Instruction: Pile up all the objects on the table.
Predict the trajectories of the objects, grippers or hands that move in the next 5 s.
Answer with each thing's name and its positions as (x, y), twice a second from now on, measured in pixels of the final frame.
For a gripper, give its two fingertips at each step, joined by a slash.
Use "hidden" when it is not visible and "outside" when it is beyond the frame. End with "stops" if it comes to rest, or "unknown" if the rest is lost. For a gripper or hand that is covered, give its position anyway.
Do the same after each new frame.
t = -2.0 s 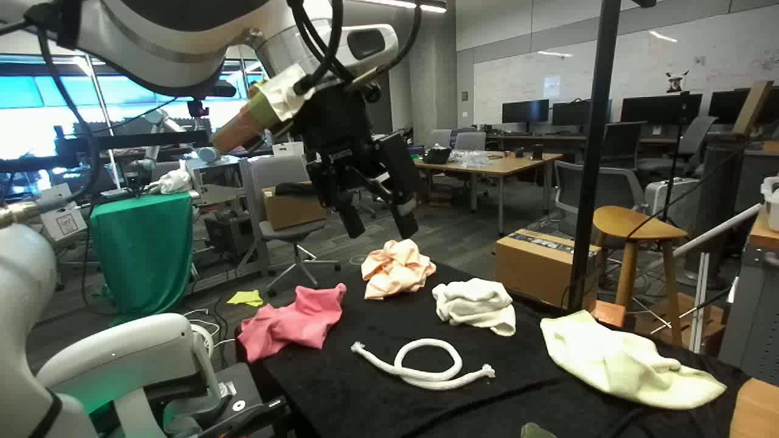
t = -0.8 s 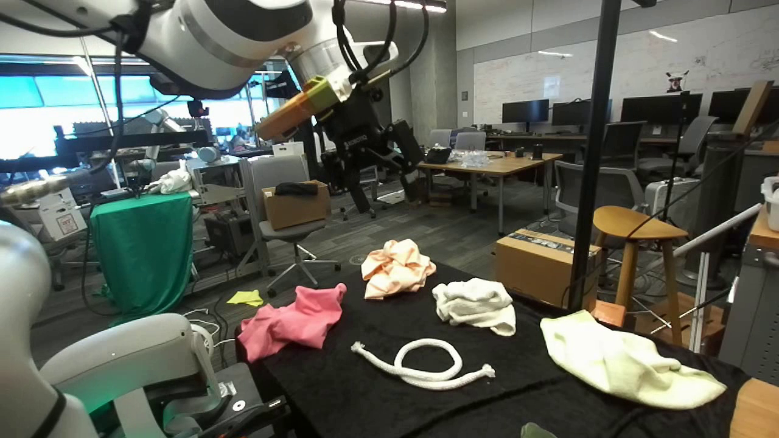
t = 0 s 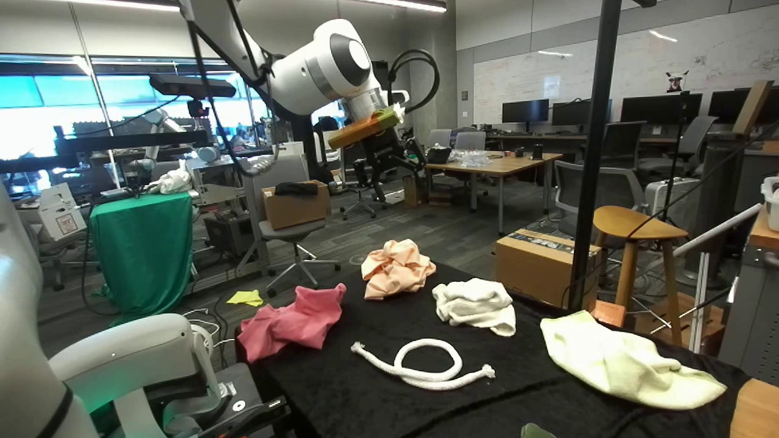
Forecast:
peach cloth: (397, 269) (397, 269) (397, 269) (397, 269) (397, 269) (396, 270) (396, 271) (394, 274) (392, 270) (393, 259) (409, 242)
gripper: (422, 186)/(386, 199) (414, 196)/(382, 206) (399, 223)/(369, 225) (403, 240)/(375, 240) (416, 253)/(388, 252) (414, 258)/(388, 253) (403, 263)/(378, 255) (395, 266)/(383, 262) (388, 257)/(384, 256) (391, 236)/(388, 236) (411, 203)/(407, 203)

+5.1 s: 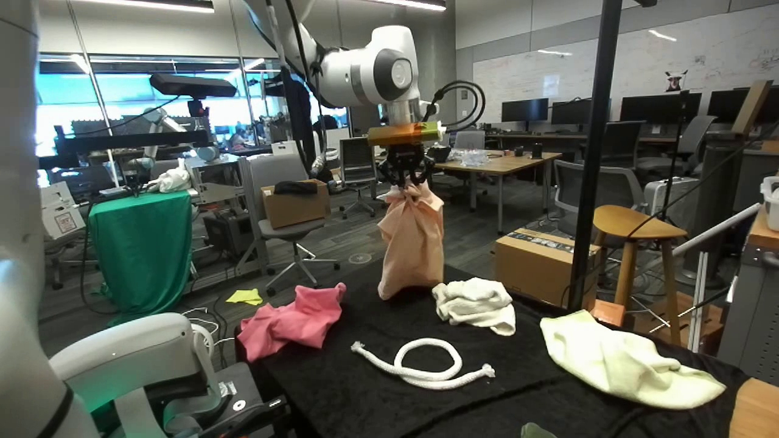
peach cloth: (411, 240) (413, 253) (416, 267) (418, 282) (424, 313) (430, 345) (433, 364) stops
gripper: (414, 199)/(410, 199) (421, 164)/(415, 165) (411, 172)/(405, 173) (414, 205)/(407, 205) (433, 209)/(408, 210) (440, 207)/(393, 209) (401, 229)/(361, 232) (362, 255)/(326, 255) (336, 290)/(302, 283) (311, 315)/(281, 303) (297, 325)/(270, 309)

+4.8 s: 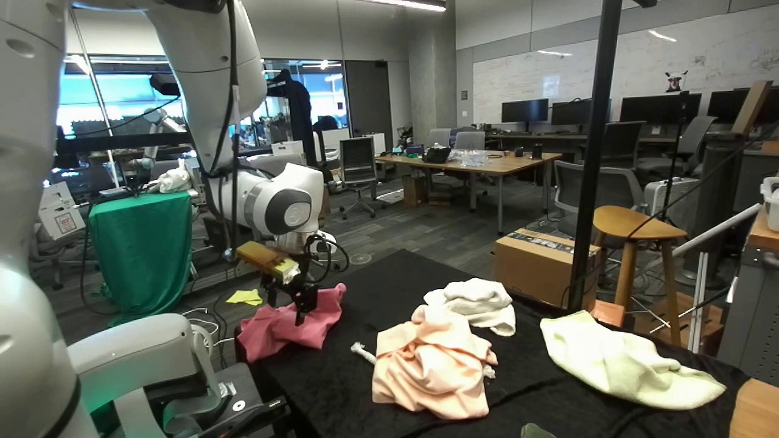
pink cloth: (292, 322) (292, 323) (291, 324) (292, 324) (296, 313) (316, 297) (350, 282) (380, 281) (408, 290) (415, 367) (416, 382)
gripper: (299, 321)/(273, 307) (294, 332)/(268, 316) (286, 341)/(260, 325) (280, 340)/(266, 332) (278, 324)/(275, 323) (291, 298)/(289, 297) (328, 272)/(326, 271) (385, 263)/(382, 263) (414, 271)/(405, 270) (427, 265)/(397, 263) (438, 221)/(402, 224)

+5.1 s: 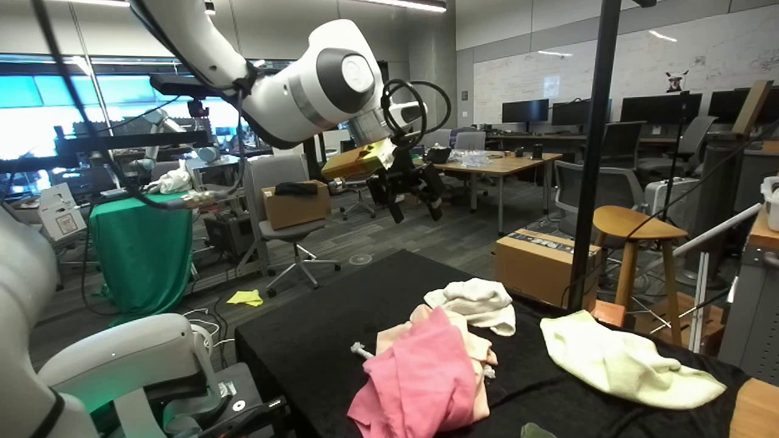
white cloth: (476, 304) (476, 304) (476, 304) (476, 304) (476, 304) (476, 304) (476, 304) (475, 305) (475, 305) (472, 300) (459, 280)
gripper: (438, 216)/(402, 219) (452, 202)/(417, 206) (474, 229)/(439, 231) (477, 258)/(443, 255) (474, 283)/(442, 275) (468, 294)/(436, 285) (487, 294)/(453, 288) (488, 300)/(455, 294) (483, 302)/(467, 299) (478, 289)/(472, 288) (458, 253)/(451, 253)

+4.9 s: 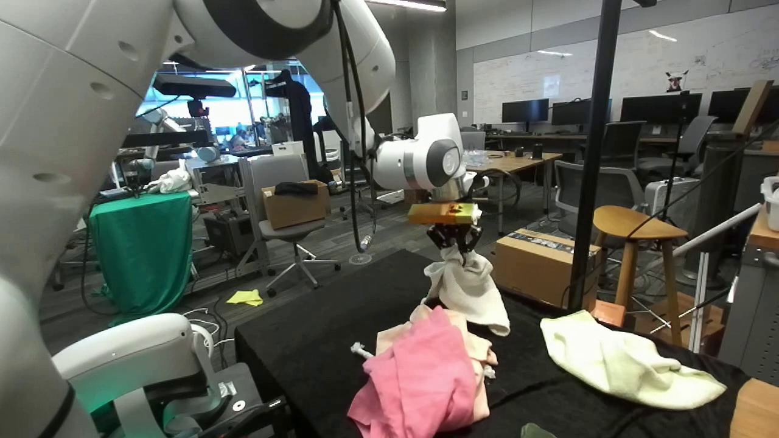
white cloth: (467, 290) (437, 255) (422, 246) (409, 251) (407, 301) (405, 324) stops
gripper: (464, 264)/(457, 264) (445, 225)/(438, 225) (426, 205)/(418, 204) (416, 210)/(408, 209) (422, 219)/(394, 215) (442, 213)/(398, 208) (479, 213)/(435, 206) (531, 235)/(486, 225) (569, 263)/(523, 249) (607, 289)/(564, 269) (638, 321)/(599, 296)

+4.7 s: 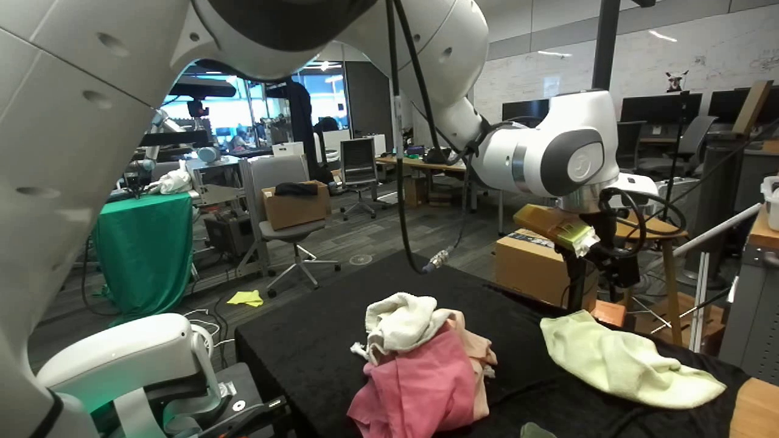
pale yellow cloth: (622, 363) (622, 363) (622, 363) (620, 365) (615, 367) (606, 364) (605, 353) (592, 328) (533, 277) (485, 251) (442, 232)
gripper: (617, 299)/(576, 277) (647, 331)/(609, 306) (642, 357)/(610, 330) (643, 370)/(614, 341) (628, 384)/(601, 354) (597, 398)/(576, 371) (600, 344)/(591, 336) (574, 295)/(571, 293) (531, 236)/(527, 235) (491, 195)/(486, 195) (447, 177)/(442, 177)

